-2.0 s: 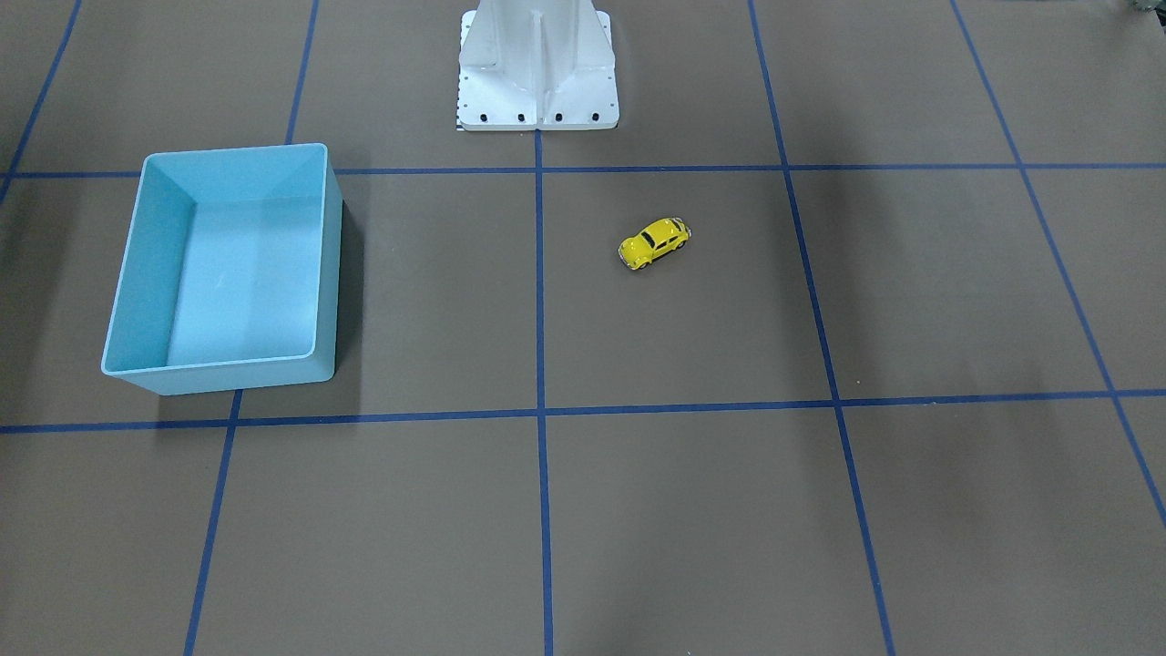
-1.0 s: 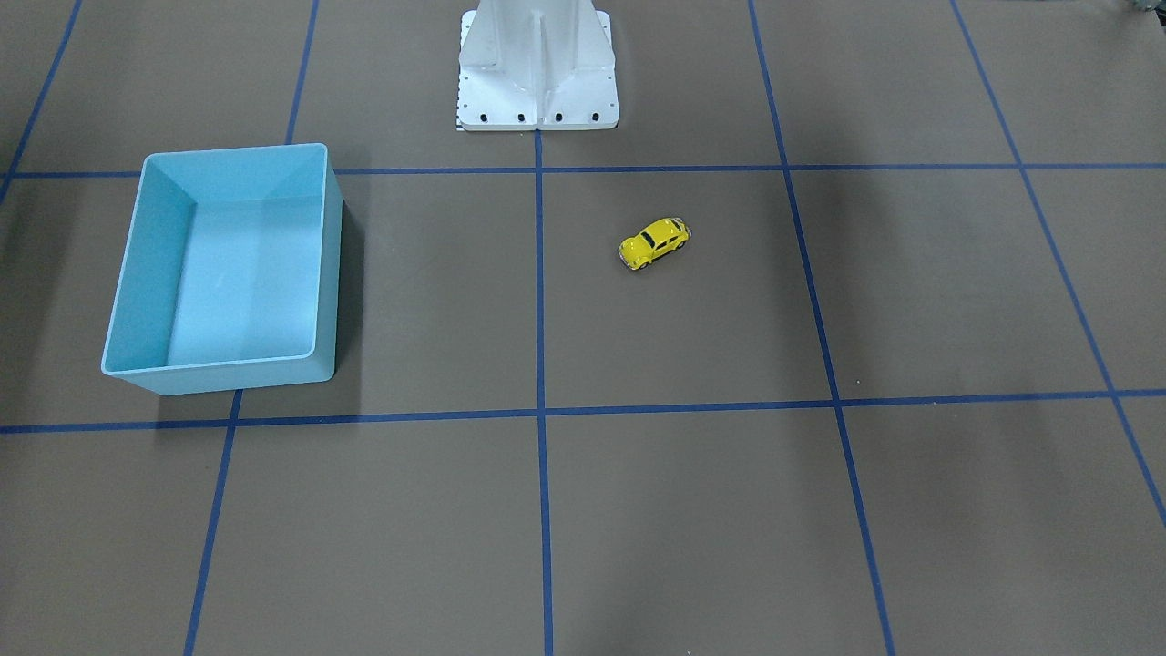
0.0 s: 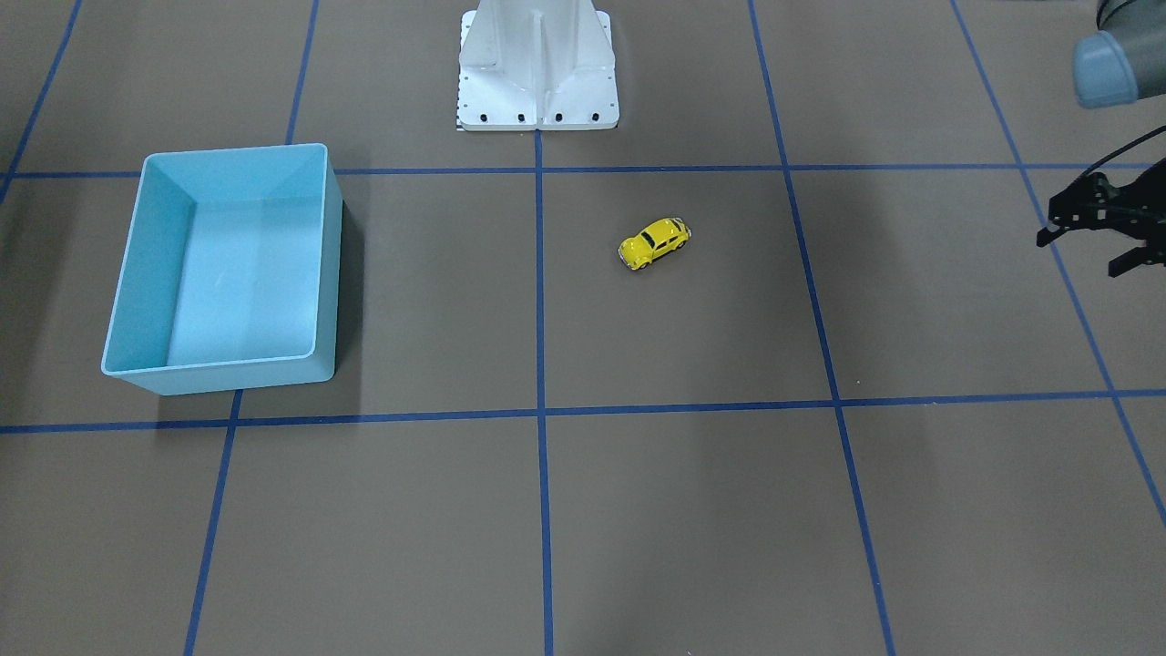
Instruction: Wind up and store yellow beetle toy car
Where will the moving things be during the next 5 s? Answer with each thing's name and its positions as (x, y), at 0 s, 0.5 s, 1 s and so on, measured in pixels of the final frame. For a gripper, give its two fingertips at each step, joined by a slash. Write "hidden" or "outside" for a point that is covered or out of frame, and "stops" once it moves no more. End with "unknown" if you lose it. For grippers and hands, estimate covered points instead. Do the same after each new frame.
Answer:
robot's left gripper: (1106, 271)/(1039, 243) (974, 286)/(912, 248) (816, 289)/(768, 245) (739, 273)/(702, 230) (669, 258)/(636, 218) (644, 265)/(615, 222) (647, 271)/(621, 226) (656, 277)/(629, 235) (659, 274)/(633, 234) (652, 269)/(628, 236) (643, 261)/(624, 238)

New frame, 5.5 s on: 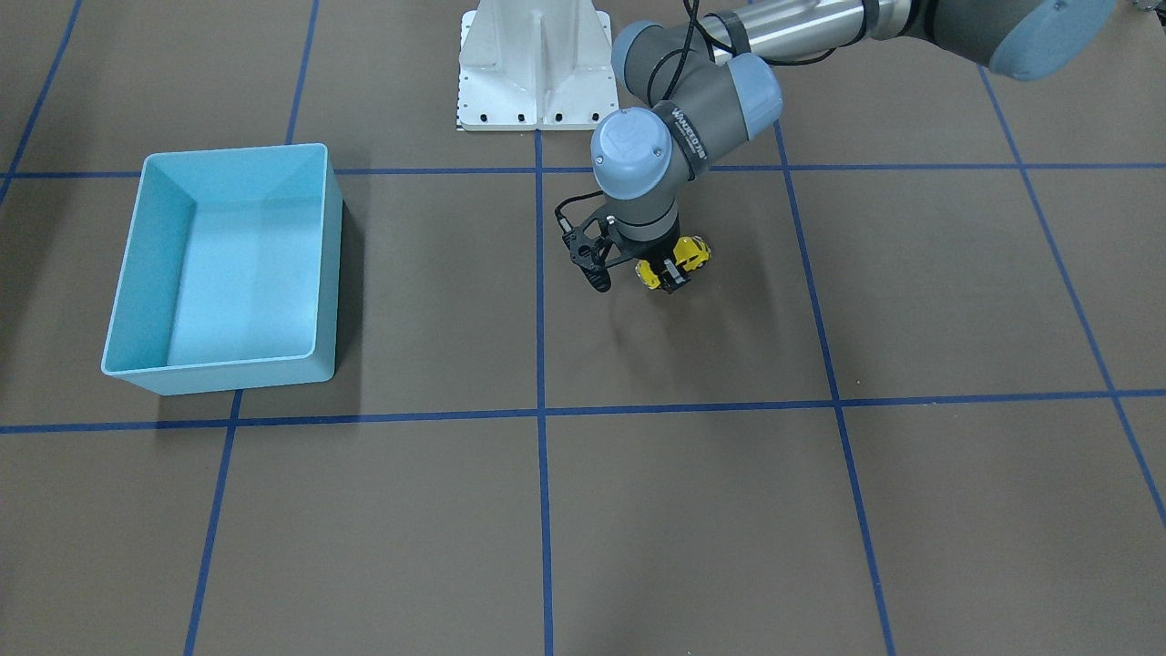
yellow beetle toy car: (674, 262) (720, 296) (766, 329) (811, 363) (815, 366) (814, 365) (814, 363) (817, 360) (821, 356) (829, 353) (839, 350)
robot's left gripper: (666, 283)/(649, 258) (739, 339)/(729, 308) (801, 382)/(796, 348) (800, 384)/(793, 351) (805, 383)/(801, 351) (800, 384)/(797, 352) (793, 378)/(790, 345) (797, 373)/(795, 341) (801, 371)/(799, 340) (806, 368)/(805, 337) (815, 363)/(815, 332)

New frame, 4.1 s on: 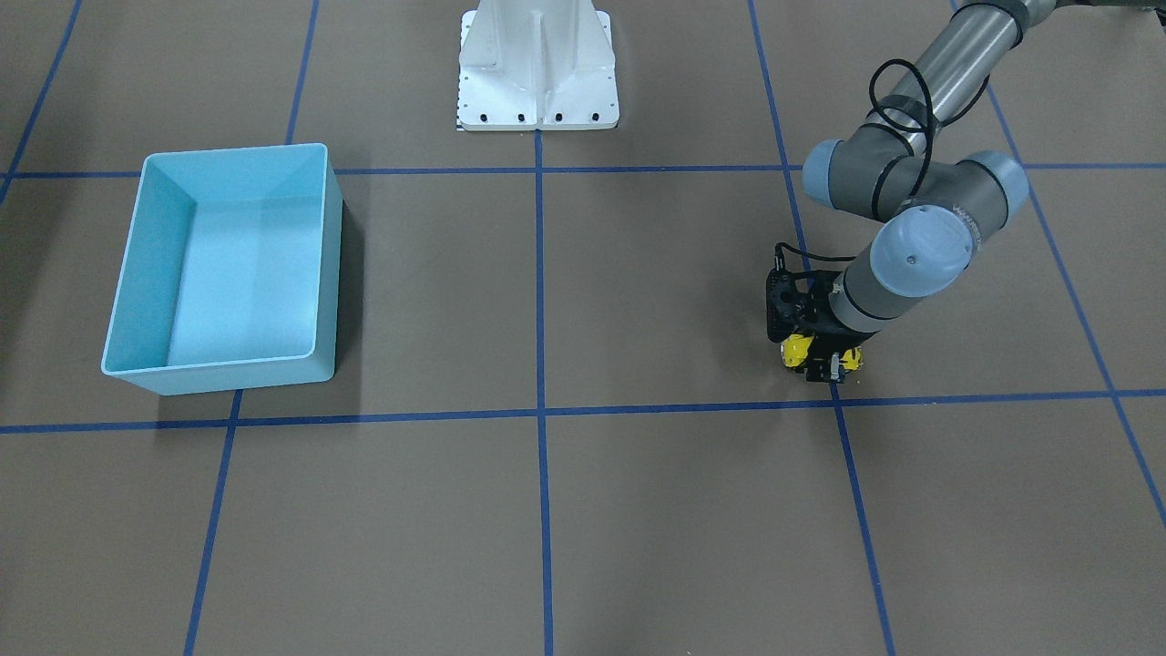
yellow beetle toy car: (822, 355) (831, 352) (841, 349) (855, 346) (870, 342) (886, 339) (906, 335) (926, 331) (949, 332) (924, 338) (854, 347)
robot's left gripper: (801, 370)/(800, 339) (807, 368)/(806, 337) (818, 363)/(817, 332) (832, 361)/(832, 330) (849, 357)/(848, 326) (865, 354)/(865, 323) (883, 349)/(883, 319) (905, 345)/(905, 315) (924, 343)/(924, 314) (943, 361)/(939, 329) (880, 384)/(876, 351)

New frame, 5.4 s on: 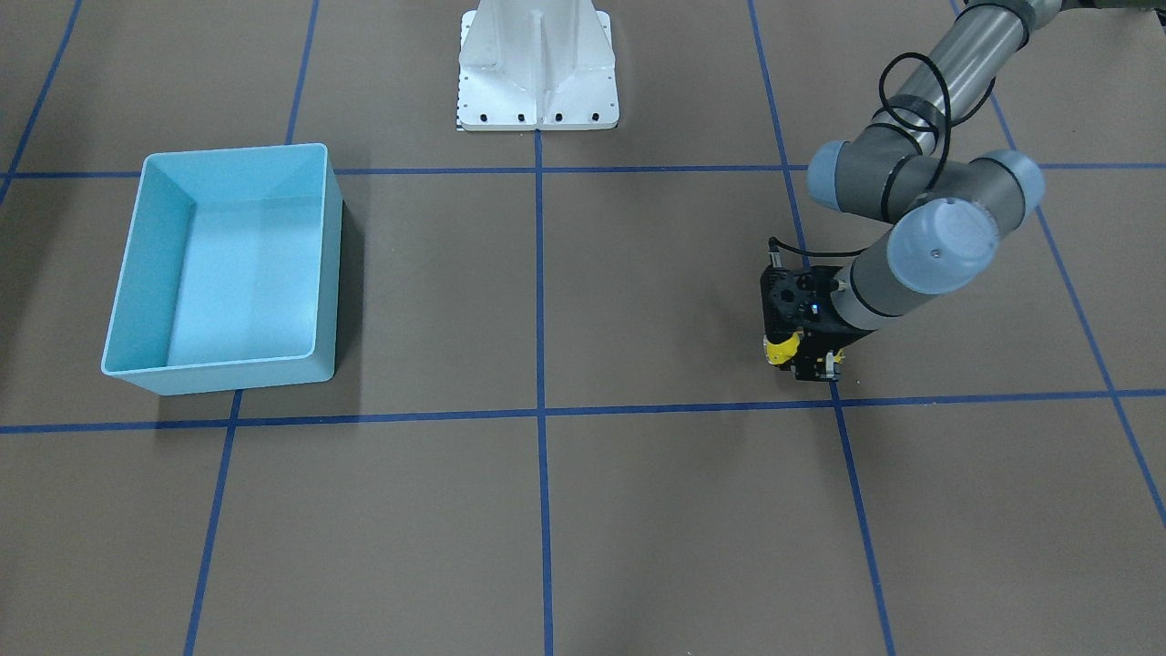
yellow beetle toy car: (803, 354) (798, 351) (793, 348) (807, 348) (819, 349) (833, 349) (850, 347) (867, 346) (882, 345) (898, 344) (711, 316)
robot's left gripper: (792, 370)/(788, 337) (758, 361)/(758, 329) (771, 364)/(772, 333) (785, 363)/(785, 333) (796, 365)/(797, 335) (809, 365)/(810, 335) (825, 364)/(826, 334) (844, 361)/(845, 332) (862, 360)/(863, 331) (892, 369)/(891, 331) (945, 386)/(932, 328)

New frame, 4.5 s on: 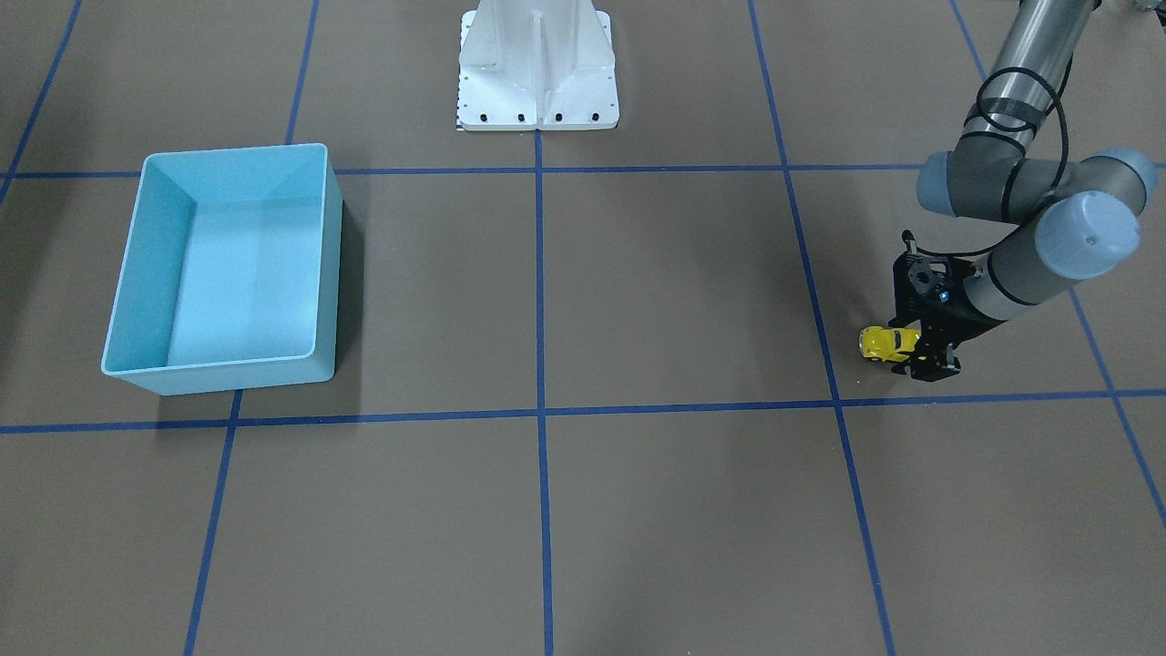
yellow beetle toy car: (898, 344) (703, 315) (508, 286) (401, 270) stops
robot's left gripper: (894, 370)/(892, 331) (947, 386)/(934, 328) (999, 386)/(969, 328) (1059, 375)/(1005, 330) (1139, 361)/(1071, 337) outside/(1142, 263) outside/(1134, 218) stops
robot's right gripper: outside outside outside outside outside outside outside outside (26, 209)/outside (242, 122)/(175, 177) (350, 174)/(323, 230)

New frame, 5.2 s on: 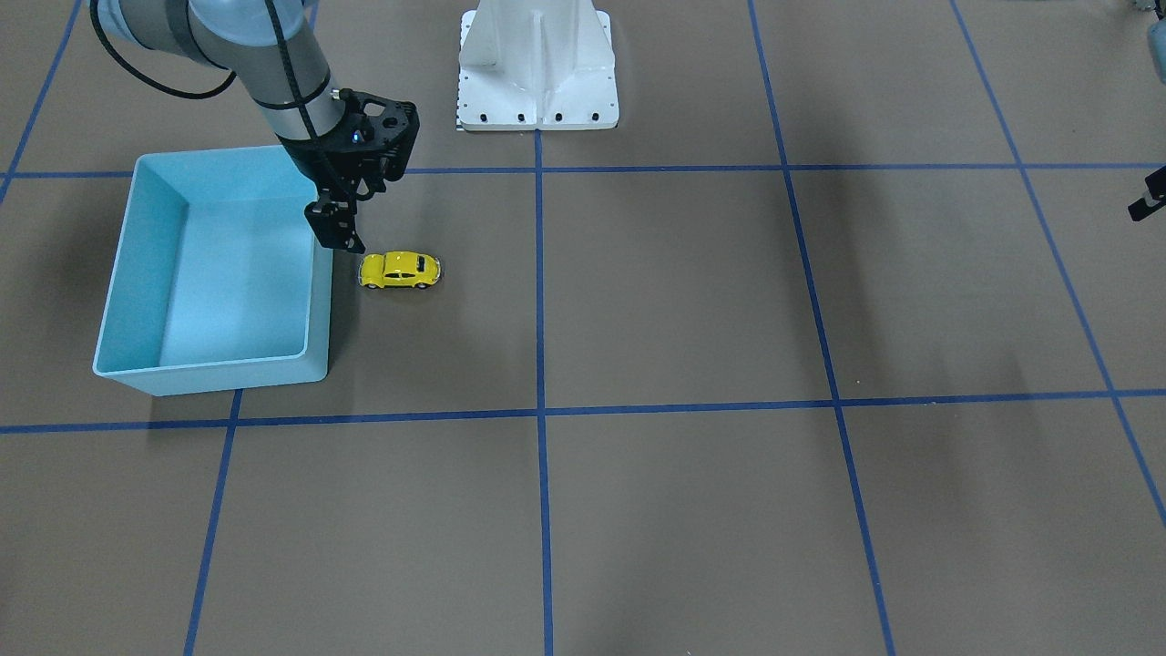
yellow beetle toy car: (399, 270) (399, 270) (399, 270) (399, 270) (399, 270) (410, 267) (420, 261) (385, 221) (270, 211) (243, 233) (236, 262)
robot's right gripper: (376, 193)/(356, 248) (400, 210)/(388, 261) (396, 228)/(386, 278) (400, 235)/(391, 285) (406, 246)/(398, 295) (409, 259)/(405, 286) (431, 250)/(426, 277) (404, 210)/(399, 240) (283, 187)/(280, 218) (247, 232)/(246, 262) (248, 260)/(247, 289)

